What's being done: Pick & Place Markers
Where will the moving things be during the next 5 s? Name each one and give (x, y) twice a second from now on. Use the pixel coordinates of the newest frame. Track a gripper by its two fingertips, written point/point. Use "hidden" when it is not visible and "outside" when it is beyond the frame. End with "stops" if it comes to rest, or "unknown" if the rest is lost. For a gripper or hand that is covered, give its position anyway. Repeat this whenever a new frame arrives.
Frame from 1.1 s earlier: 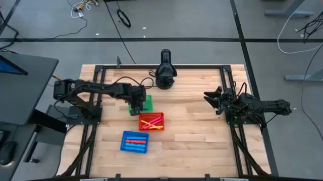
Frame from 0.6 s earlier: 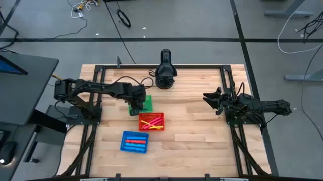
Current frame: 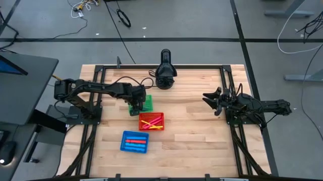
robot's left gripper: (138, 101)/(139, 109) (143, 98)/(145, 105) (142, 81)/(145, 89) (138, 74)/(140, 84) (131, 83)/(132, 92) (123, 84)/(126, 92) (121, 84)/(124, 92) (122, 88)/(125, 95) stops

